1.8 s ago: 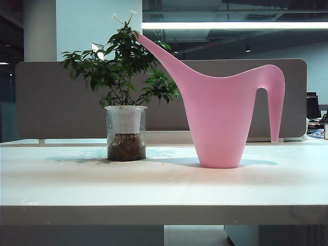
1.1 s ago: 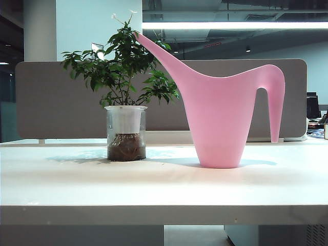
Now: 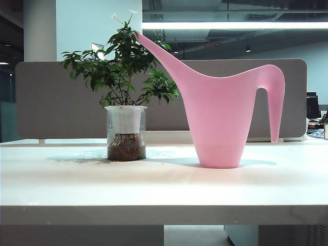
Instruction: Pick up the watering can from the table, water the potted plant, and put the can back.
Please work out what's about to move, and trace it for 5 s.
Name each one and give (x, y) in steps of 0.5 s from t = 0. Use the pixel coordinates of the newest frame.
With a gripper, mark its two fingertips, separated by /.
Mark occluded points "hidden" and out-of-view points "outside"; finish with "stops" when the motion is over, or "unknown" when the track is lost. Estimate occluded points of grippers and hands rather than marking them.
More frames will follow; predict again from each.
robot's right gripper: outside outside outside outside outside outside outside outside outside (318, 1)/outside (295, 72)/(323, 70)

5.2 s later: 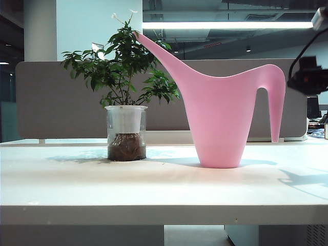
pink watering can: (219, 105) (219, 105) (218, 104) (217, 43) (224, 7) (233, 1) (231, 6) (231, 9) (233, 7) (234, 8) (243, 14)
robot's right gripper: (288, 83)/(314, 81) (266, 97)/(289, 95) (262, 94)/(271, 94) (258, 31)/(267, 30) outside outside outside outside outside outside outside

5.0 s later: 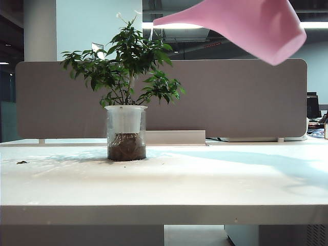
pink watering can: (243, 13) (241, 53) (250, 92) (265, 104) (257, 104) stops
robot's right gripper: outside (288, 23)/(299, 22) (291, 78)/(302, 77) (313, 91)/(324, 90) (296, 97)/(327, 94) (317, 76)/outside outside outside outside outside outside

